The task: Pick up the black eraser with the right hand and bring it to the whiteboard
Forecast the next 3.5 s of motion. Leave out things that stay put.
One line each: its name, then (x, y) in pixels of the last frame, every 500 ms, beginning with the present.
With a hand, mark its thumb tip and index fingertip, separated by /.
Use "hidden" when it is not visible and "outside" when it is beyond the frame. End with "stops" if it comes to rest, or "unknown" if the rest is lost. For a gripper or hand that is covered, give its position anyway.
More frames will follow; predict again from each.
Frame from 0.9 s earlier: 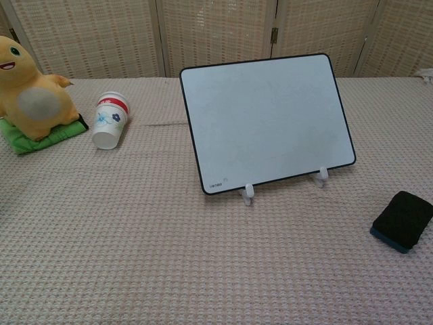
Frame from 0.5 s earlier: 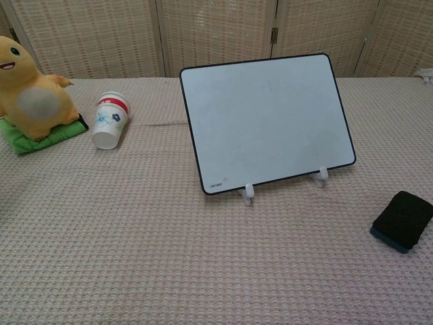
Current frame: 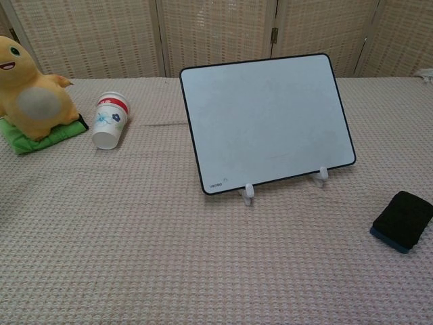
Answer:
black eraser: (403, 221) (403, 221) (403, 221) (405, 218) (382, 152) (337, 107) (314, 112) (309, 113)
right robot hand: outside (432, 227)/(394, 186) (430, 236)/(391, 197) (423, 232)/(395, 202) (394, 169)/(378, 135) (342, 125)/(336, 91) (321, 127)/(315, 97) (318, 128)/(304, 66)

